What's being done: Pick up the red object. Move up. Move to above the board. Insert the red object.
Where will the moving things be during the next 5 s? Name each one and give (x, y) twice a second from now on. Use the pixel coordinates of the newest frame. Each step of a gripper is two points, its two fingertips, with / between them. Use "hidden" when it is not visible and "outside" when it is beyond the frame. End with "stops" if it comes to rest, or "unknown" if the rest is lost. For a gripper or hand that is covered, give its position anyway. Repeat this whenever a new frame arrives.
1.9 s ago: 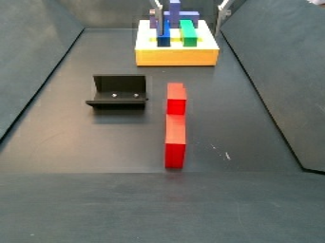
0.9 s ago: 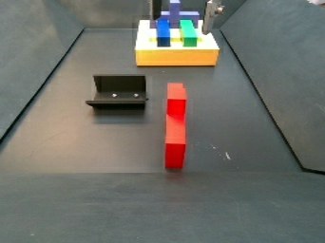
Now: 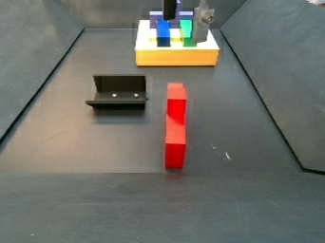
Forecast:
red pronged block: (176, 126) (176, 126) (176, 126) (175, 125) (175, 124) (174, 122) (175, 123) (176, 124) (178, 113) (183, 58) hidden
gripper: (168, 17)/(195, 38) (173, 44)/(186, 69) (164, 79)/(163, 108) (167, 84)/(163, 113) (175, 86)/(172, 115) (174, 93)/(172, 106) (174, 93)/(173, 106) (175, 94)/(174, 107) (174, 79)/(173, 92) (181, 16)/(181, 26) outside

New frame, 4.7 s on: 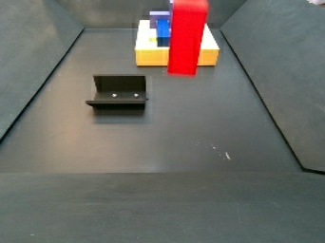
red pronged block: (186, 27) hidden hidden hidden hidden hidden hidden hidden (181, 6) (180, 10) (179, 15)

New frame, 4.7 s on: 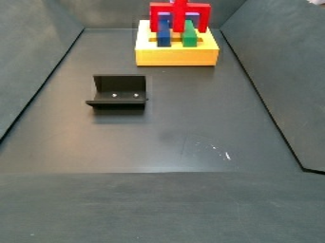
red pronged block: (179, 13) (179, 17) (178, 20) (178, 23) stops
gripper: outside outside (171, 5)/(185, 5) (170, 11)/(184, 11) stops

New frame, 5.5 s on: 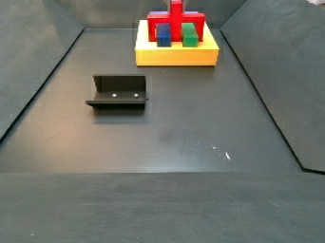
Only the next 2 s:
gripper: (168, 11)/(181, 11) (167, 8)/(181, 8) (169, 10)/(183, 10) (170, 11)/(183, 11) (168, 18)/(181, 18)

